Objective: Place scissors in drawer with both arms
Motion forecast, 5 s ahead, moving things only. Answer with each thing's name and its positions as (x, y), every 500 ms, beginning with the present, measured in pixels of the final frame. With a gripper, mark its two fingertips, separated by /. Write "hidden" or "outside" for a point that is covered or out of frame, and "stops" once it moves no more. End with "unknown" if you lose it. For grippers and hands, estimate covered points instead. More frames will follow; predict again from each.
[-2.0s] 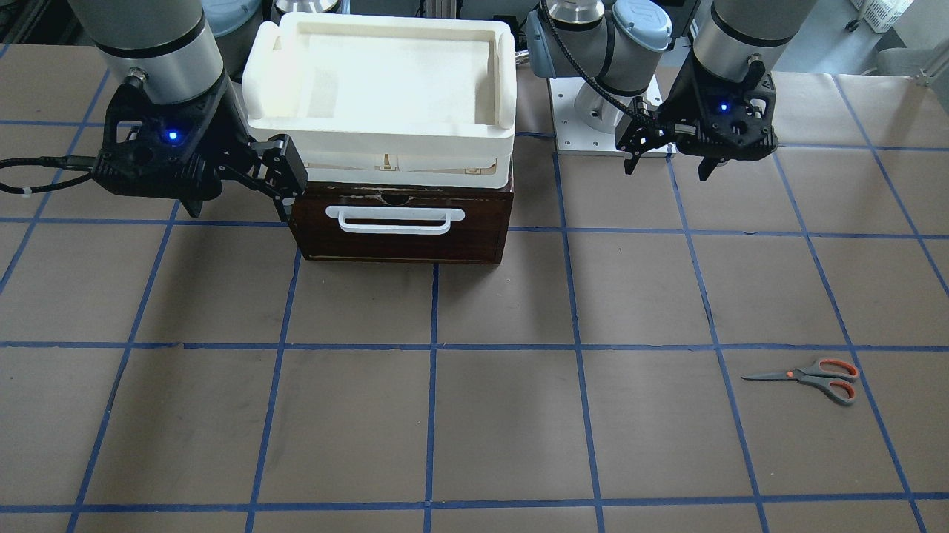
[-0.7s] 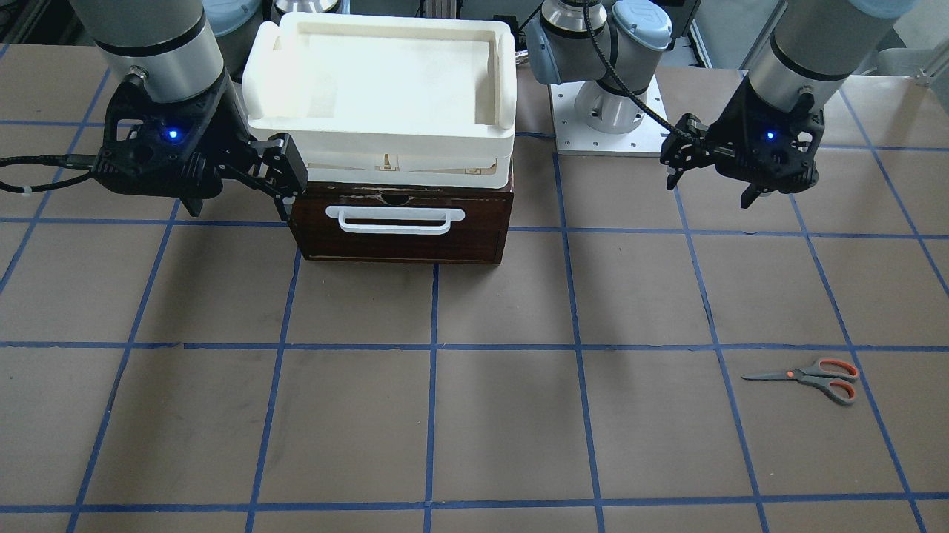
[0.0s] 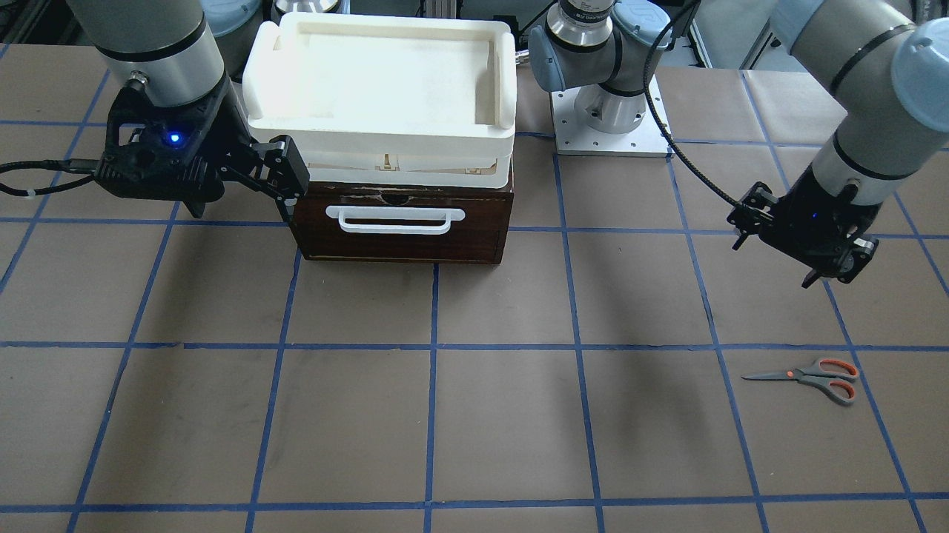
robot's left gripper: (797, 280)/(734, 247) (836, 321)/(789, 276) (846, 354)/(811, 305) (834, 379)/(810, 328) (821, 390)/(802, 341) (813, 395)/(796, 346) (809, 396)/(793, 347) (809, 397)/(794, 352) (804, 389)/(799, 369) stops
robot's right gripper: (287, 215)/(205, 209) (288, 216)/(206, 211) (299, 219)/(217, 225) (347, 216)/(273, 237) (353, 221)/(283, 250) (322, 250)/(252, 288) (358, 254)/(302, 300) (386, 250)/(350, 304) (378, 231)/(360, 290) (379, 212)/(368, 271) (388, 207)/(379, 264)

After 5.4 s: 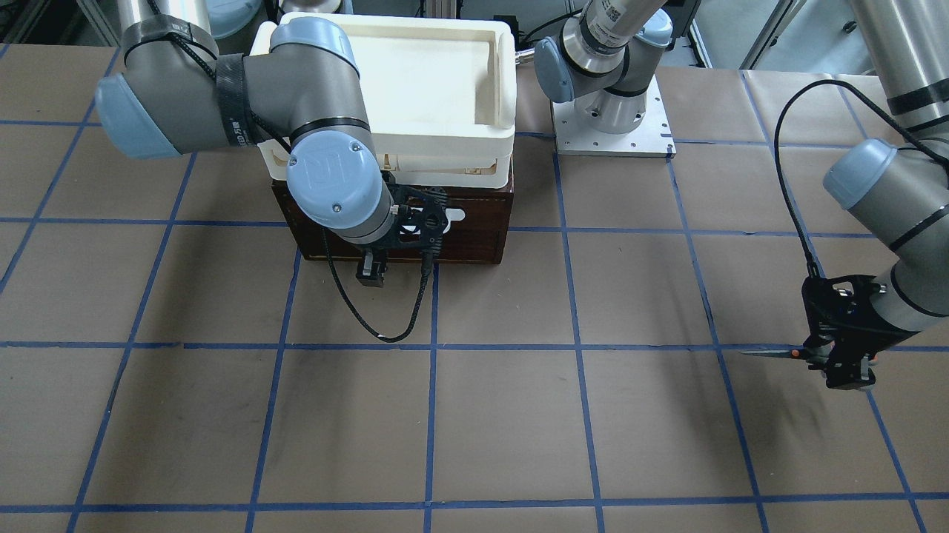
scissors with orange-grey handles: (811, 357) (806, 357) (802, 357) (797, 357) (796, 358) (794, 358) stops
wooden drawer with white handle: (399, 195) (399, 195) (399, 195) (399, 195) (399, 195) (399, 195) (399, 197) (399, 198) (398, 203) (397, 210) (396, 218)
robot's left gripper: (807, 372)/(802, 350) (794, 371)/(789, 349) (791, 372)/(786, 349) (790, 372)/(785, 349) (788, 372)/(783, 350) (787, 372)/(782, 350) (786, 373)/(781, 351) (785, 373)/(781, 351) stops
robot's right gripper: (389, 205)/(381, 262) (393, 206)/(385, 262) (397, 211)/(389, 267) (397, 214)/(389, 270) (399, 215)/(391, 271) (400, 222)/(393, 277) (400, 224)/(393, 279) (401, 229)/(395, 285) (402, 246)/(397, 302) (399, 263)/(395, 319) (399, 277)/(397, 333)

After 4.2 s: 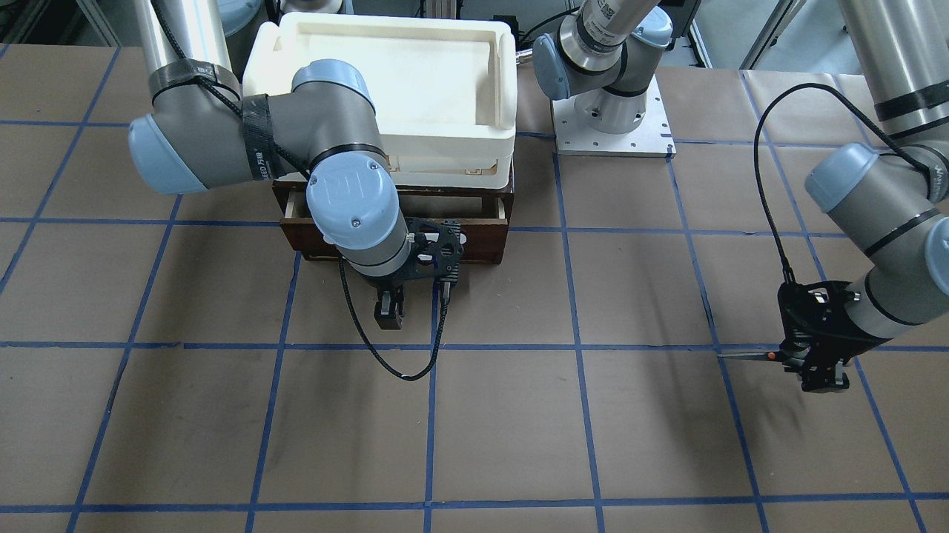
scissors with orange-grey handles: (790, 358) (788, 359) (786, 359) (785, 360) (781, 360) (778, 361) (769, 361) (758, 361) (739, 356) (685, 330) (632, 304)
wooden drawer with white handle: (397, 206) (396, 213) (395, 220) (394, 228) (393, 239) (392, 250) (392, 255) stops
robot's left gripper: (783, 373)/(779, 351) (781, 373)/(777, 351) (777, 374)/(773, 352) (775, 375)/(771, 352) (774, 375)/(769, 353) (769, 376)/(765, 354) (768, 377)/(763, 354) (762, 378)/(758, 356) (737, 374)/(733, 351) (687, 350)/(684, 326) (623, 316)/(620, 292)
robot's right gripper: (402, 252)/(396, 309) (398, 266)/(395, 322) (400, 282)/(398, 338) (400, 292)/(397, 350) (402, 311)/(399, 370) (396, 324)/(392, 384) (396, 333)/(391, 395) (396, 333)/(388, 396) (387, 321)/(361, 384) (334, 295)/(276, 351) (275, 260)/(193, 301)

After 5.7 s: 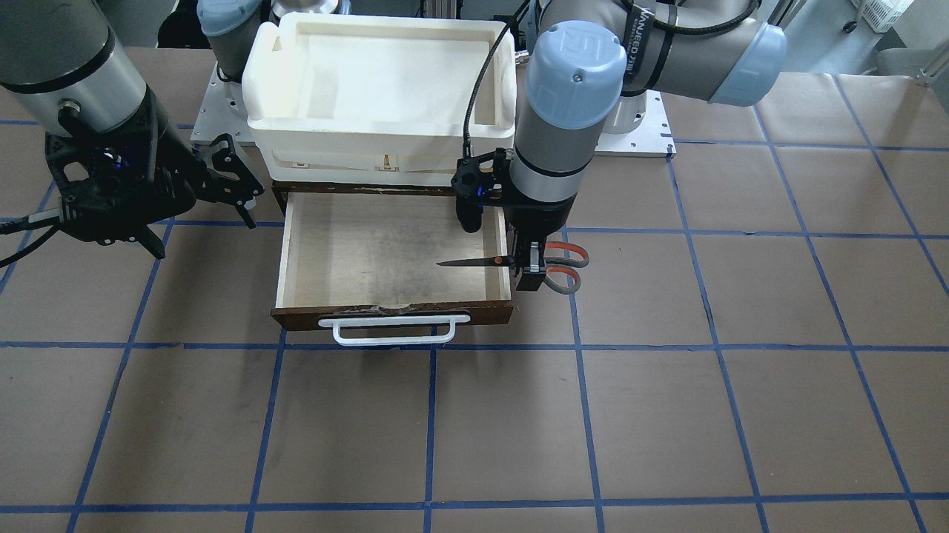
scissors with orange-grey handles: (523, 265) (469, 249) (454, 255) (444, 264) (435, 272) stops
robot's left gripper: (519, 276)/(518, 254) (462, 258)/(463, 237) (437, 259)/(439, 238) (426, 268)/(429, 247) (427, 273)/(431, 236) (446, 252)/(435, 213) (529, 232)/(483, 198) (649, 236)/(576, 216) (711, 228)/(639, 218) (705, 216)/(636, 211) (699, 211)/(631, 208)
robot's right gripper: (249, 222)/(165, 247) (237, 206)/(149, 227) (228, 206)/(142, 226) (211, 209)/(126, 226) (204, 207)/(117, 221) (193, 204)/(105, 208) (219, 207)/(135, 202) stops

